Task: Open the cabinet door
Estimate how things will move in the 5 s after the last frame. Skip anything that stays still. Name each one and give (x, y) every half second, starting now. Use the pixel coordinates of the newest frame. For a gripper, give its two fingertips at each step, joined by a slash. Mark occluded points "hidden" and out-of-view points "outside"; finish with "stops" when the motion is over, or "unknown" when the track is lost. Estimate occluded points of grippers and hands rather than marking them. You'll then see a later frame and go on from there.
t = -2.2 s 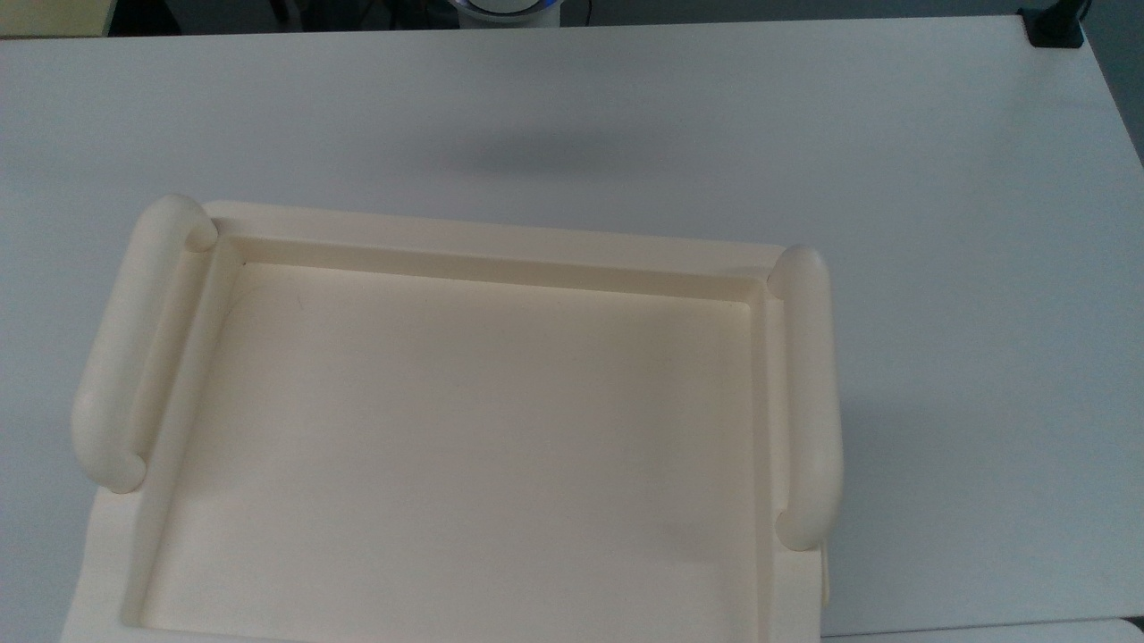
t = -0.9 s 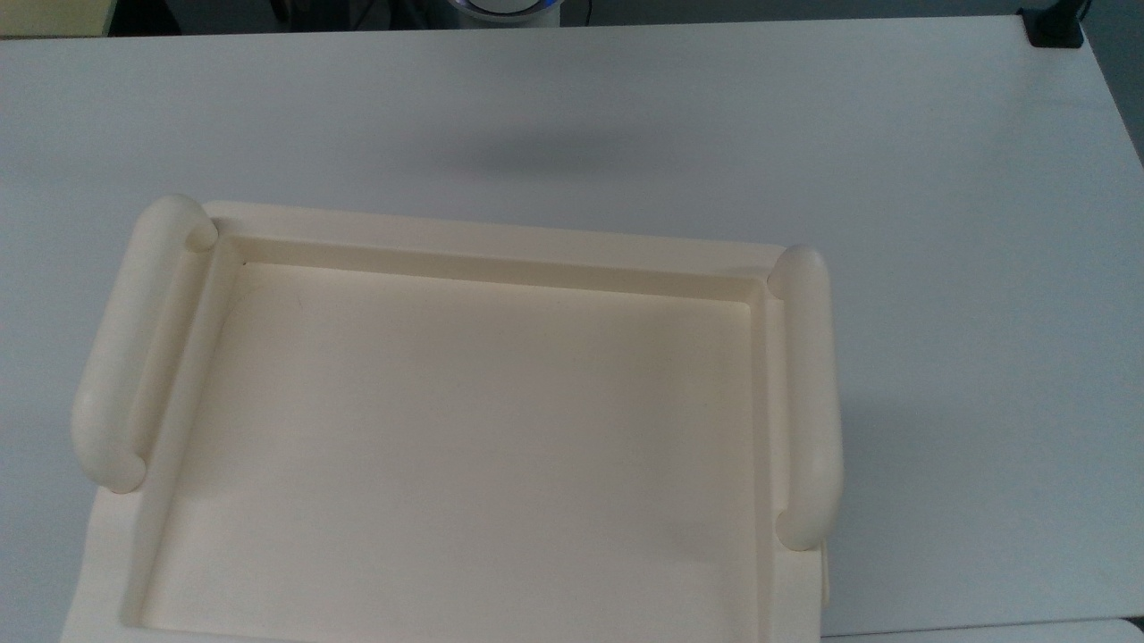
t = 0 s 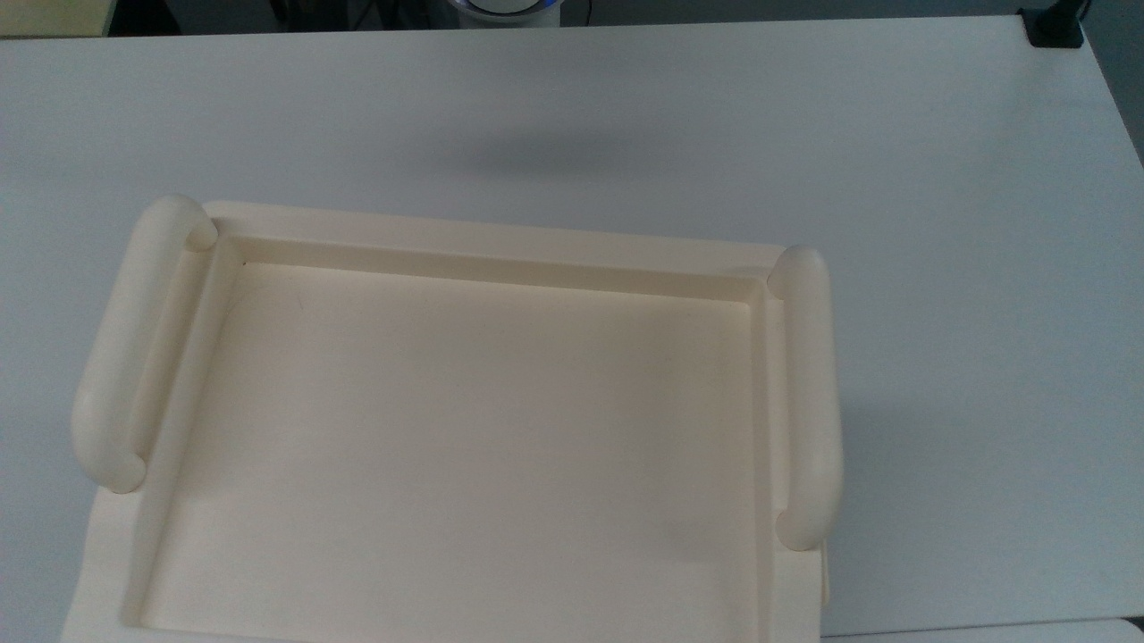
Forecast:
gripper: (330, 25)/(430, 22) (331, 25)/(431, 22) (331, 25)/(431, 22) (331, 25)/(431, 22) (360, 33)/(462, 27) (372, 57)/(473, 52) (402, 100)/(505, 93) (445, 138)/(554, 127) (493, 166)/(605, 152) (500, 185)/(613, 172) (524, 230)/(638, 219)

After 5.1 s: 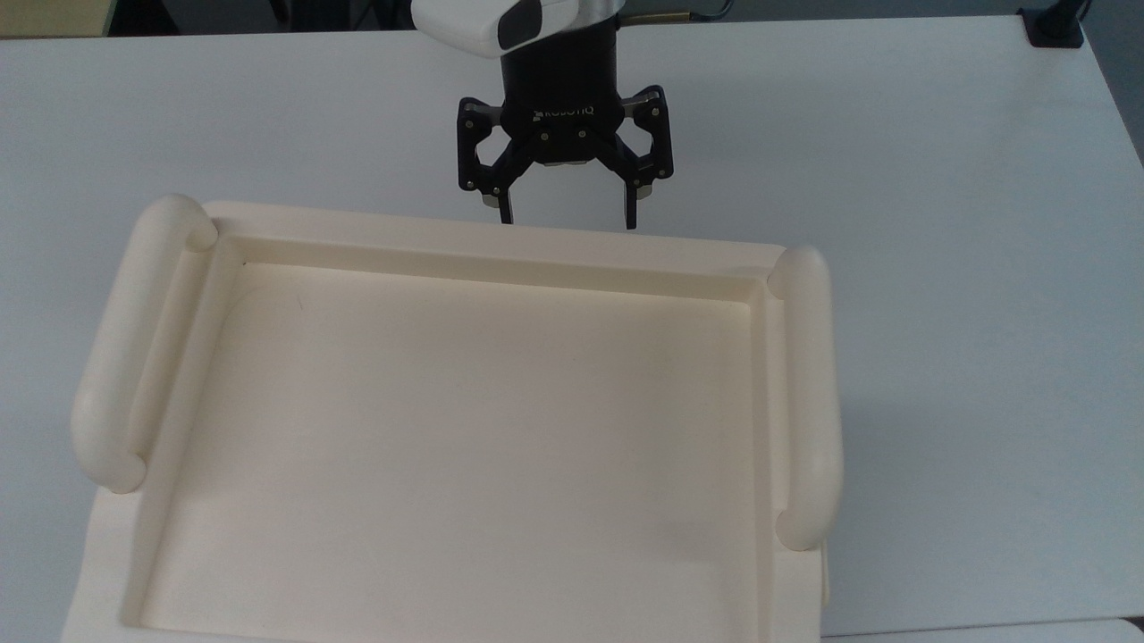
cream cabinet door: hidden hidden hidden hidden hidden hidden hidden hidden hidden (492, 251) (459, 199)
gripper: (522, 236)/(635, 226) (542, 259)/(655, 254) (559, 299)/(674, 299) (568, 304)/(688, 314) (613, 298)/(729, 311) (615, 308)/(697, 321) (669, 318)/(693, 322) (671, 318)/(691, 321) (666, 290)/(686, 293) (631, 186)/(654, 188) (467, 85)/(567, 97)

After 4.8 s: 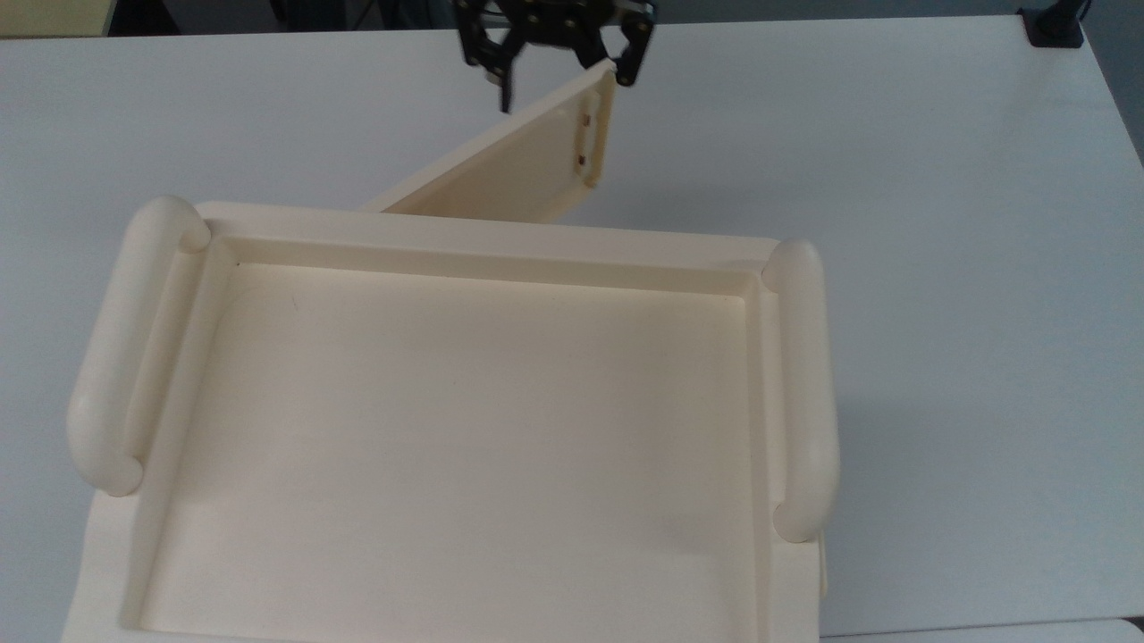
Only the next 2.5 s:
cream cabinet door: (467, 207) (448, 188) (459, 200) (454, 195) stops
gripper: (519, 114)/(595, 122) (420, 44)/(522, 56) (382, 5)/(484, 14) (350, 2)/(452, 11) outside/(412, 12) outside/(394, 11)

